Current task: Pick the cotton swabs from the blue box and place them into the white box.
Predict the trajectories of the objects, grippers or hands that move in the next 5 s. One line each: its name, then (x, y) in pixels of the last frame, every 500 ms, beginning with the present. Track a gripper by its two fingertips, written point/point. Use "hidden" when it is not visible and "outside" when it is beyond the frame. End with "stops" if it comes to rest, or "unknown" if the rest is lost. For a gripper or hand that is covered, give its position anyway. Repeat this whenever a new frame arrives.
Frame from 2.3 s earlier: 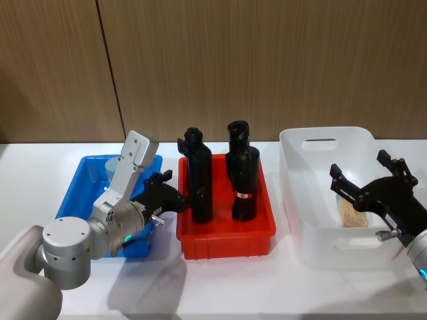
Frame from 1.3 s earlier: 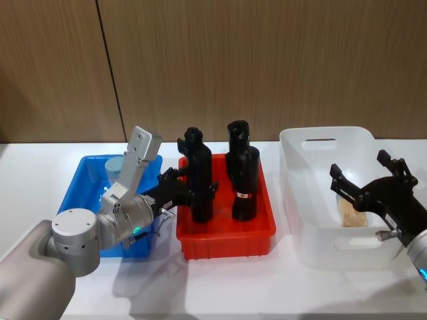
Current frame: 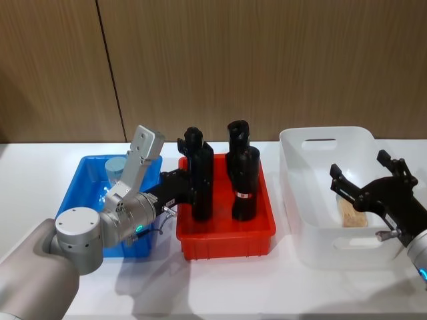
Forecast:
black garbage bag roll: (202, 182) (208, 166) (214, 151) (220, 135) (238, 143) (258, 153) (258, 167) (252, 169) (247, 169) stops
robot's left gripper: (194, 170)/(208, 177) (196, 150)/(210, 158) (199, 128)/(214, 135) (209, 123)/(225, 130) (229, 126)/(245, 134) (249, 137)/(262, 147) (249, 150)/(260, 162) (244, 152)/(254, 164) (241, 151)/(251, 163) stops
robot's right gripper: (335, 170)/(380, 157) (335, 170)/(380, 157) (335, 170)/(380, 157) (335, 170)/(380, 157) (335, 170)/(380, 157) (335, 170)/(380, 157) (335, 170)/(380, 157) (335, 170)/(380, 157) (334, 171)/(378, 157) (323, 180)/(364, 163) (301, 196)/(336, 173)

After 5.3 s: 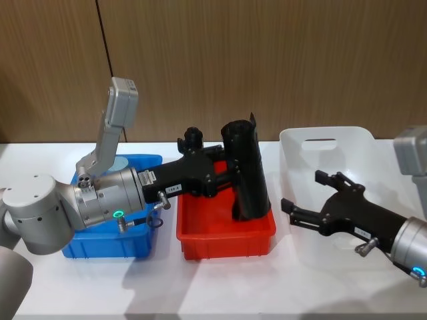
robot's right gripper: (286, 205)/(319, 177) (268, 206)/(298, 178) (259, 202)/(288, 176) (252, 200)/(280, 176) (243, 203)/(271, 179) (238, 202)/(266, 177) (232, 203)/(260, 178) (227, 205)/(255, 180) (228, 195)/(253, 174) (233, 187)/(248, 175) (235, 186)/(247, 175)

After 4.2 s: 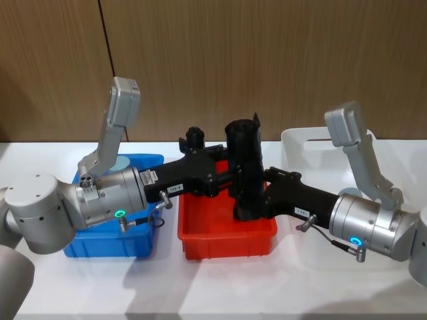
black garbage bag roll: (246, 169) (244, 167) (250, 166) (256, 164) (264, 161) (288, 150) (317, 141) (335, 142) (335, 157) (310, 195) (311, 195)
cotton swab jar: (354, 210) (352, 210) (352, 210) (352, 210) (352, 210) (352, 210) (352, 210) (352, 210) (355, 210) (369, 211) (370, 210)
robot's left gripper: (240, 150)/(250, 163) (240, 150)/(250, 163) (238, 147)/(254, 167) (234, 144)/(256, 171) stops
robot's right gripper: (230, 190)/(251, 173) (234, 186)/(247, 175) (236, 185)/(247, 175) (238, 183)/(250, 173) (252, 179)/(264, 170) (273, 166)/(285, 159) (305, 154)/(317, 148) (328, 157)/(341, 151) (330, 166)/(346, 158) (323, 171)/(355, 155) (324, 168)/(359, 151)

